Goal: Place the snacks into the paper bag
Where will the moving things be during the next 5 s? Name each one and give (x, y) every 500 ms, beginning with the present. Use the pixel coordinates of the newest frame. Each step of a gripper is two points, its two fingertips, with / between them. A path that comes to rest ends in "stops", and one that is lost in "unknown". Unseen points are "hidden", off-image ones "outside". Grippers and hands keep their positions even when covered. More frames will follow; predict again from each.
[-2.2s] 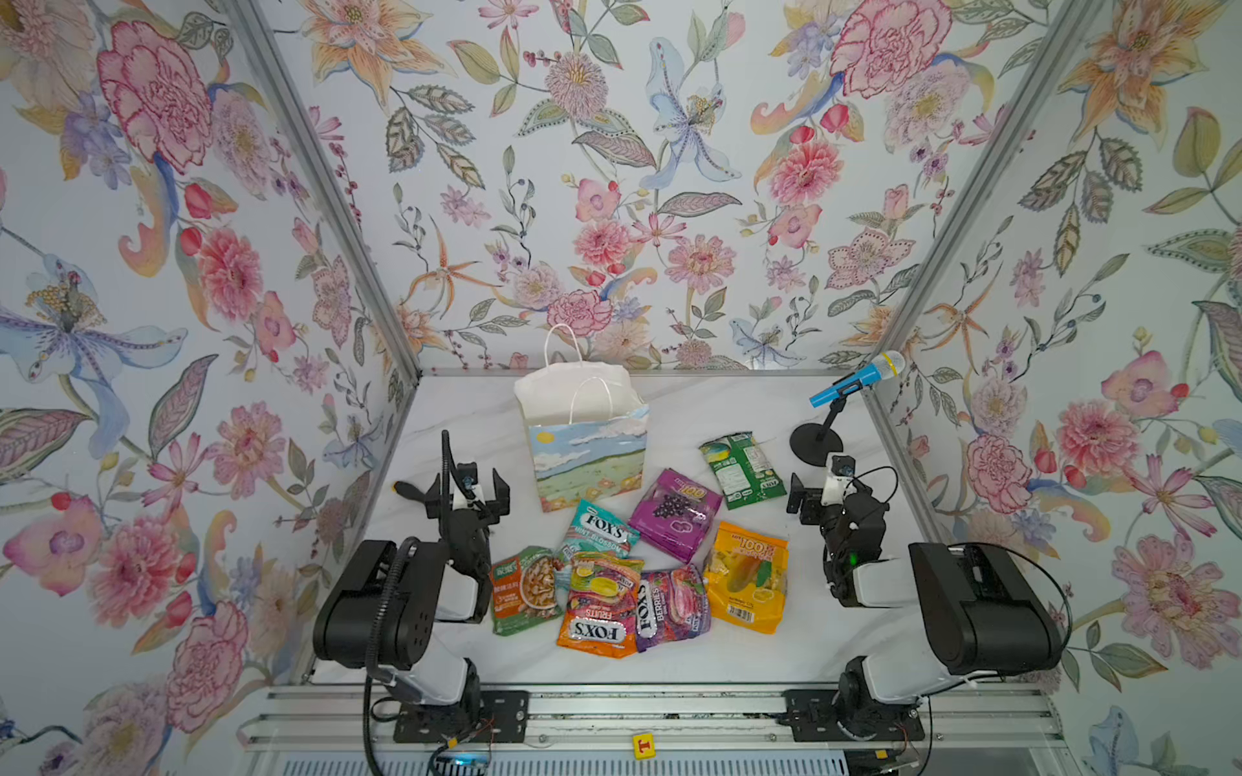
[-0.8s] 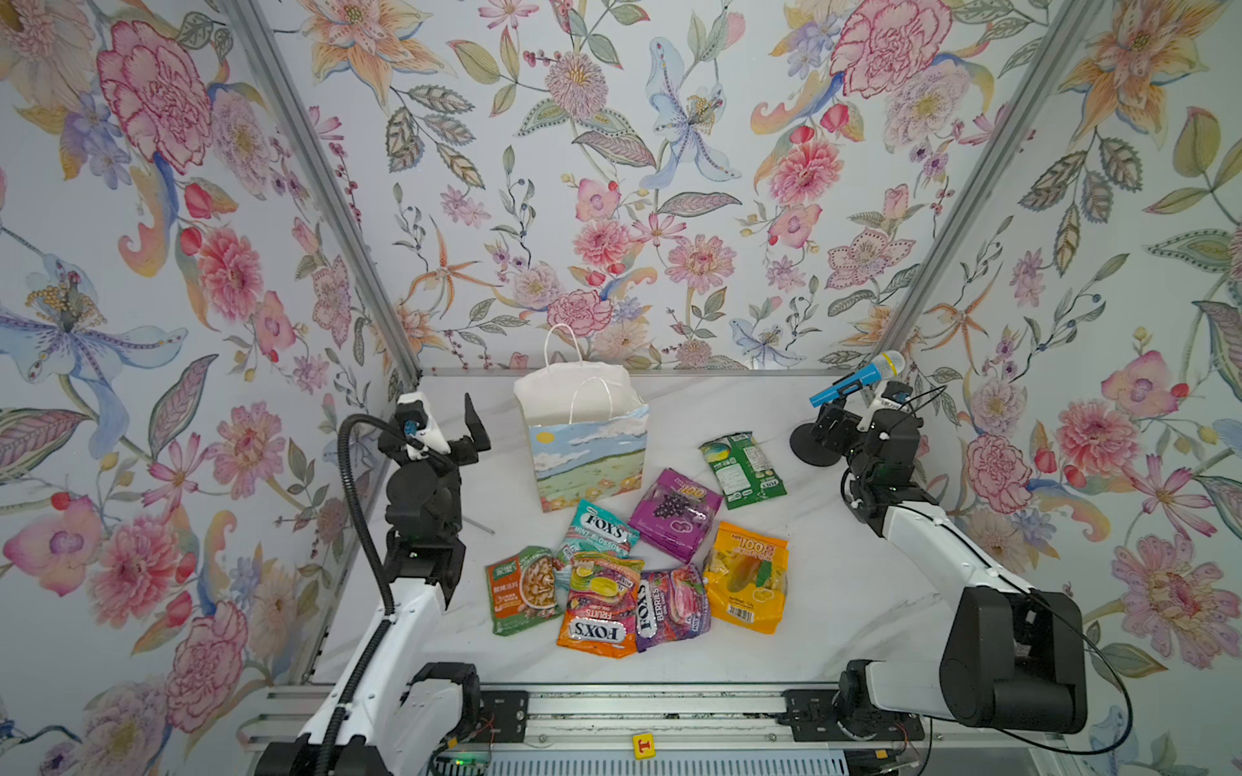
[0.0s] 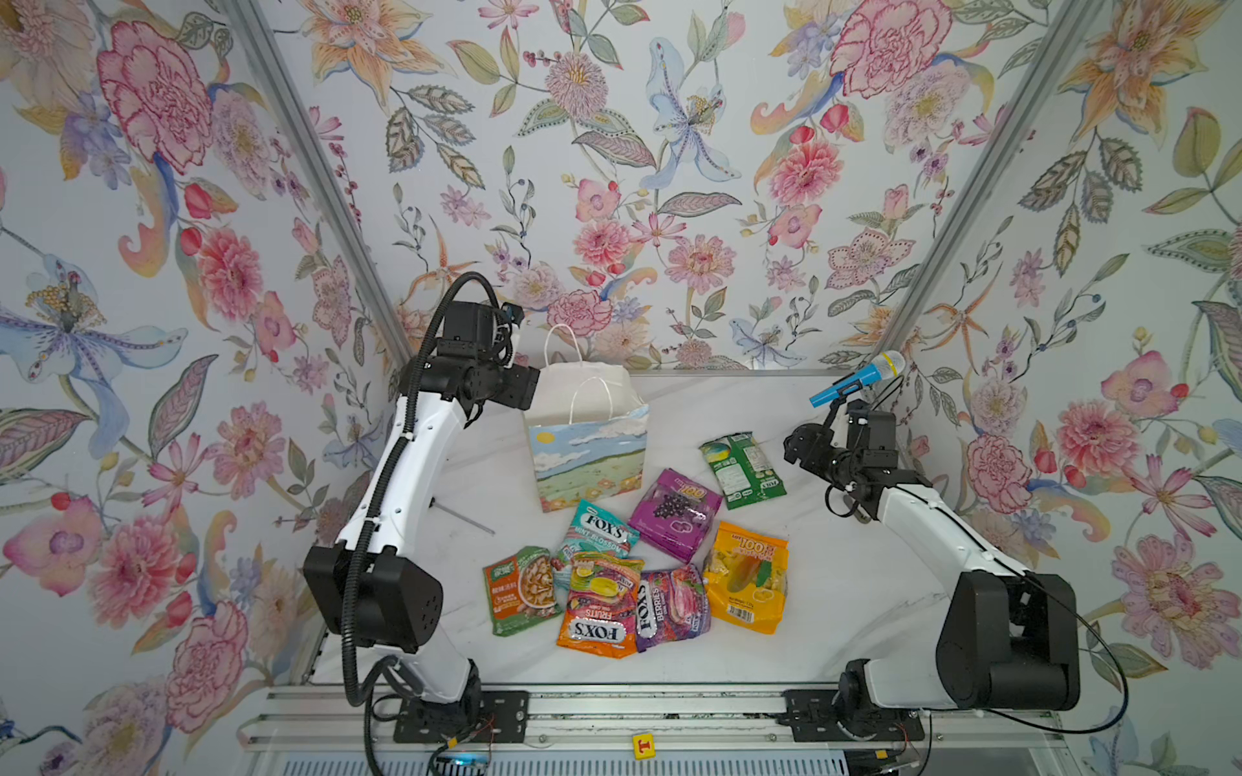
printed paper bag: (584, 433) (584, 433) (584, 433) (584, 433) (584, 431) (584, 421) (563, 425) stops
robot's left gripper: (496, 373)/(537, 379) (517, 362)/(548, 372) (524, 362)/(555, 372) (537, 367)/(563, 375) (546, 369)/(555, 372) (543, 371)/(544, 371) (516, 391)/(516, 391) stops
robot's right gripper: (787, 442)/(827, 462) (782, 443)/(821, 463) (781, 442)/(819, 462) (779, 442)/(817, 461) (778, 442)/(815, 461) (762, 445)/(795, 460) (741, 473)/(772, 488) (768, 530)/(795, 547) (771, 536)/(795, 552) (728, 481)/(749, 492) (723, 481)/(739, 492)

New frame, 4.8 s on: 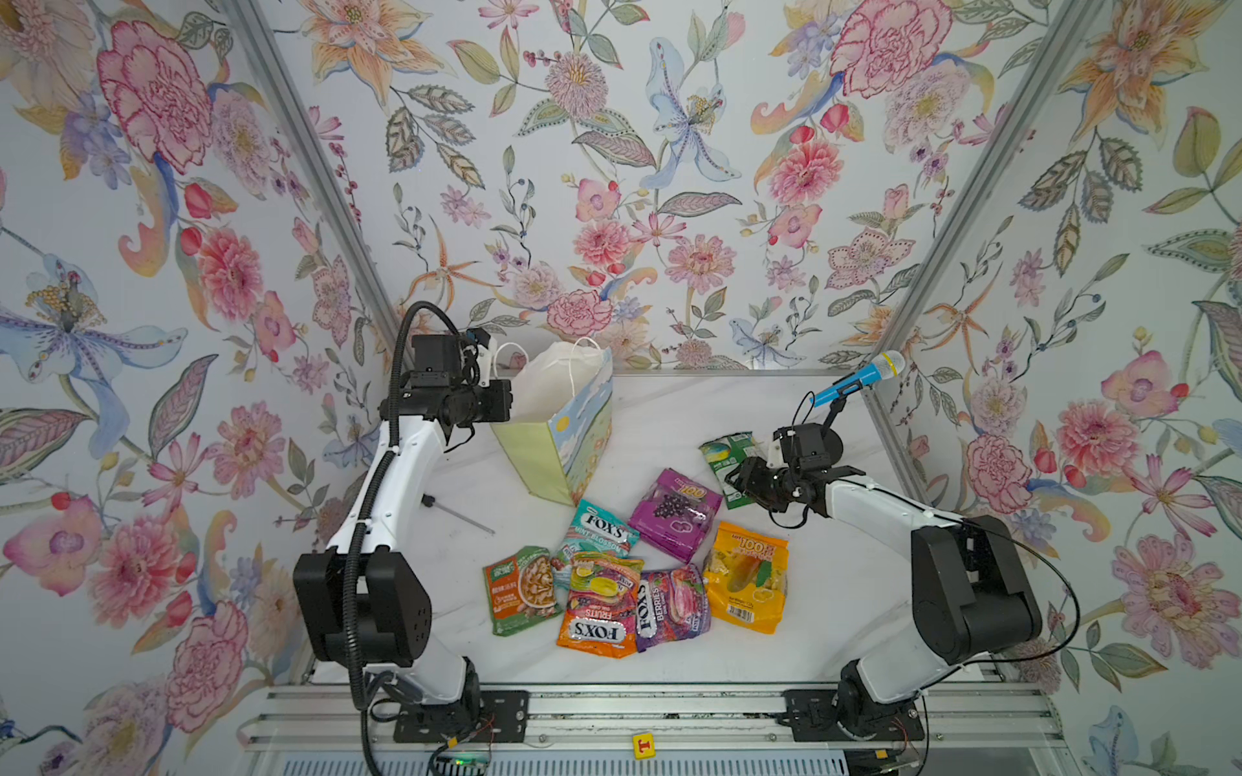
purple grape snack pouch: (675, 514) (675, 514) (675, 514) (670, 506) (670, 478) (672, 483) (674, 488) (675, 481) stops
robot's right gripper: (726, 479)/(745, 491) (716, 486)/(730, 498) (704, 486)/(715, 499) (702, 479)/(702, 480) (687, 439)/(687, 440) (665, 490)/(665, 490) (686, 496)/(705, 493) (721, 459)/(752, 457) (744, 519)/(776, 525) (781, 533)/(806, 550) (757, 507)/(778, 510)

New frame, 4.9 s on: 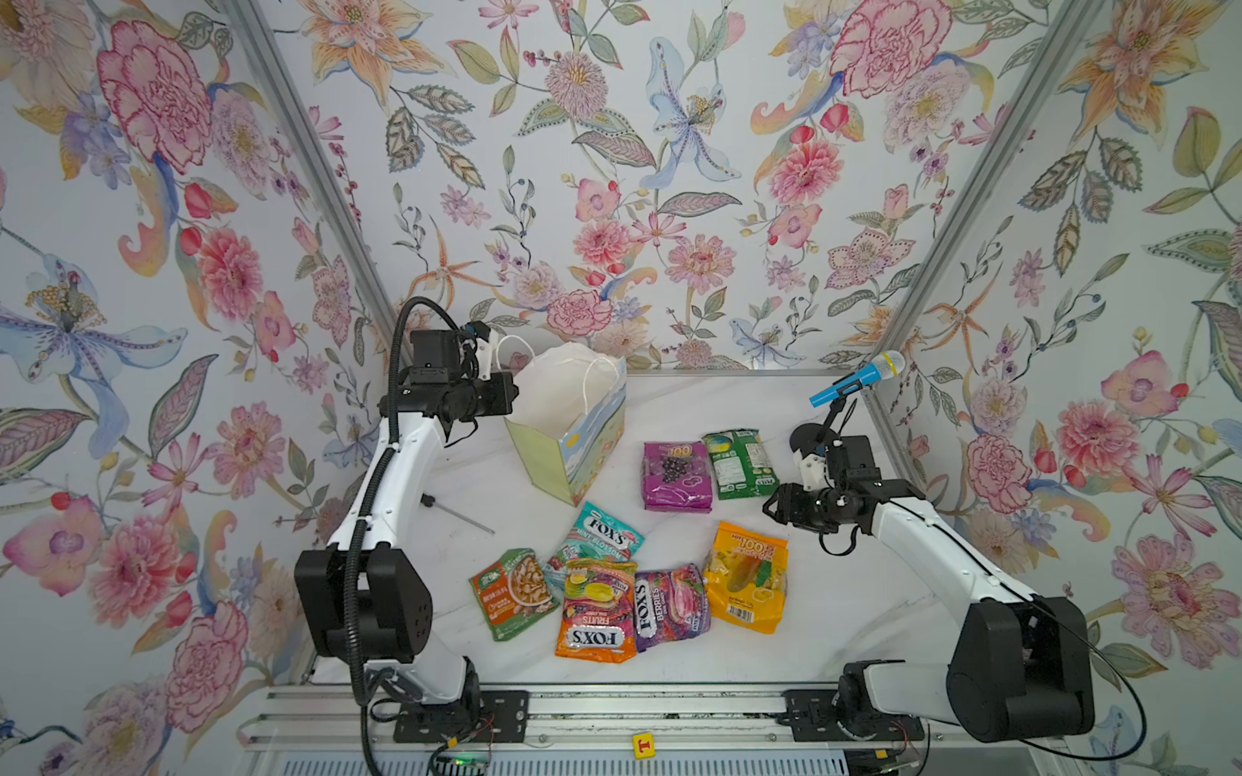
yellow snack pouch: (745, 576) (745, 576) (745, 576) (745, 576) (745, 576) (745, 576) (745, 576) (743, 575) (734, 536) (726, 497) (657, 430)
robot's right gripper: (765, 510)/(788, 516) (739, 513)/(757, 509) (739, 523)/(751, 520) (738, 517)/(751, 514) (725, 518)/(738, 513) (728, 523)/(740, 519) (727, 526)/(739, 521) (732, 533)/(732, 533) (733, 491)/(733, 491) (731, 464)/(731, 464) (673, 394)/(673, 394)

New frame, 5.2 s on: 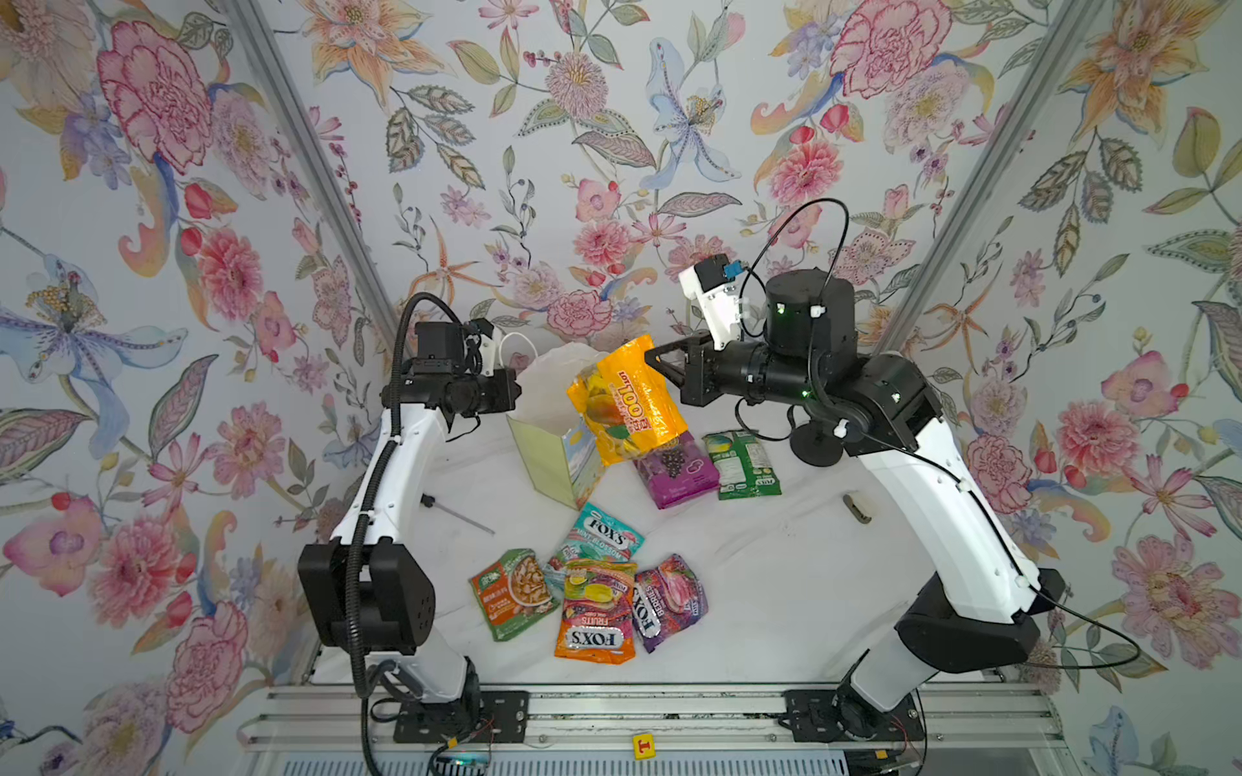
yellow snack pouch: (627, 402) (602, 347) (572, 326) (565, 334) (570, 353) (578, 380) (587, 389) (582, 406) (567, 419) stops
robot's right gripper: (647, 356)/(648, 356) (601, 295)/(601, 295) (579, 275)/(579, 275) (568, 286)/(568, 286) (566, 304)/(566, 304) (580, 338)/(581, 338) (594, 346)/(595, 346) (594, 358)/(598, 361) (595, 327)/(609, 334) (711, 418)/(726, 425) (729, 485)/(741, 496)

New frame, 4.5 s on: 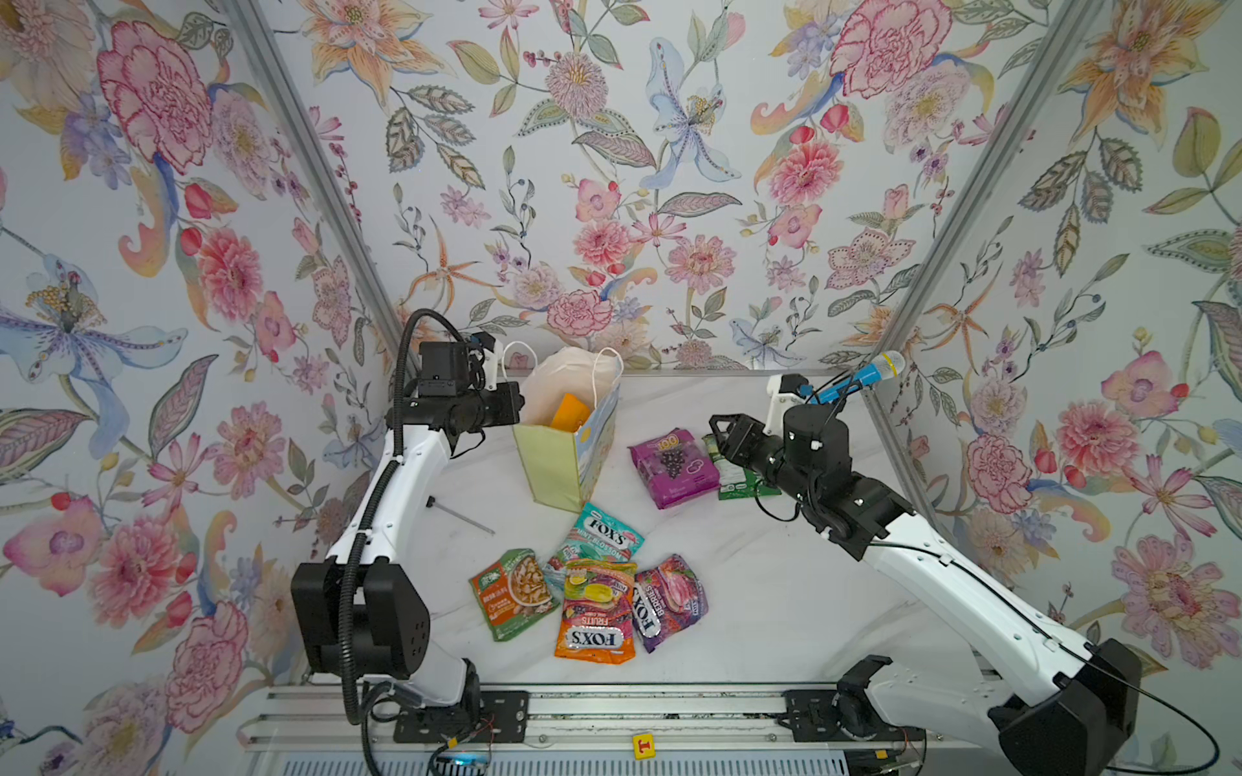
purple grape snack pouch: (673, 468) (673, 468) (673, 468) (673, 468) (673, 468) (672, 466) (670, 462) (688, 426) (669, 353) (650, 288) (604, 307)
robot's right gripper: (711, 418)/(726, 425) (729, 485)/(741, 496) (707, 486)/(718, 498) (700, 488)/(710, 498) (697, 486)/(705, 495) (695, 486)/(700, 493) (699, 489)/(699, 489) (691, 403)/(691, 403) (683, 326)/(683, 327) (647, 246)/(647, 246) (602, 266)/(602, 266)

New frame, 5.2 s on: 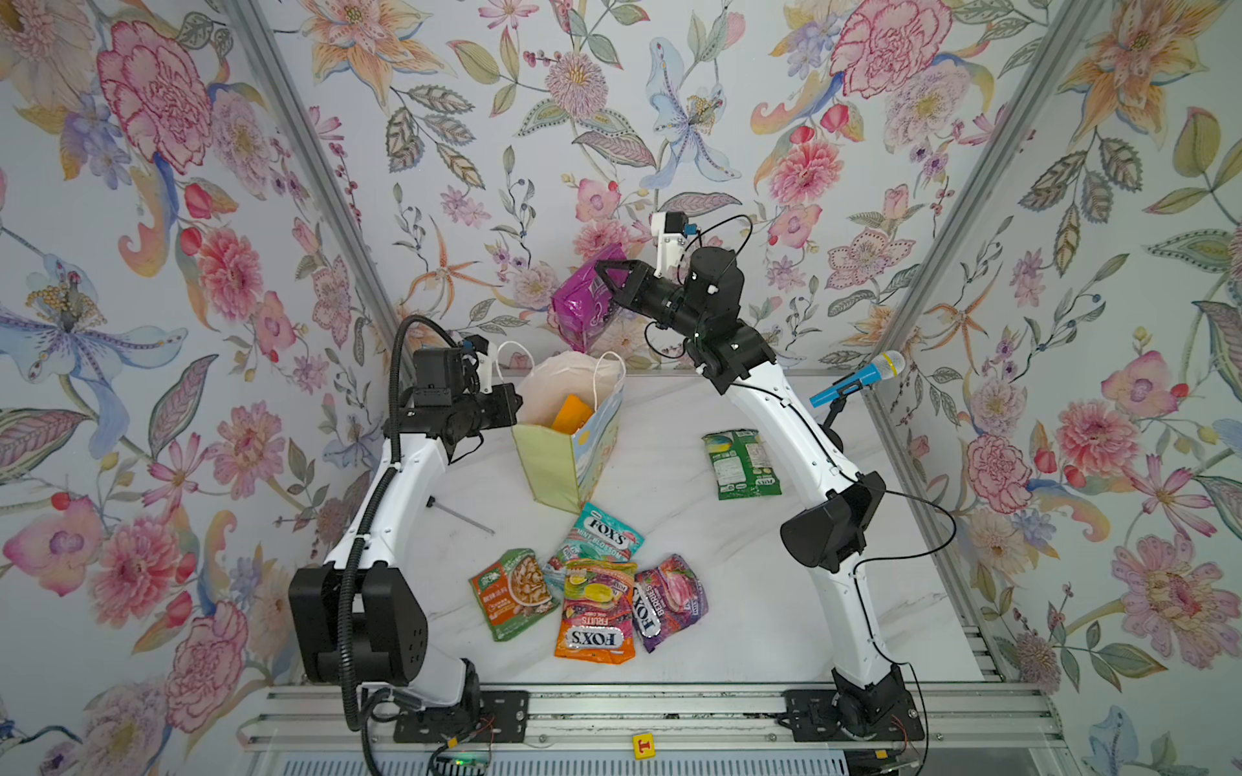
purple grape snack pouch: (588, 303) (569, 314) (564, 322) (557, 338) (545, 363) (547, 375) (547, 388) (554, 409) (565, 429) stops
robot's right gripper: (596, 264)/(596, 264) (560, 283)/(561, 283) (553, 271)/(554, 271) (544, 296)/(545, 296) (540, 326)/(540, 326) (547, 340)/(547, 340) (543, 356)/(543, 356) (546, 346)/(556, 351) (570, 318)/(583, 320) (629, 385)/(645, 385) (719, 493)/(737, 500)

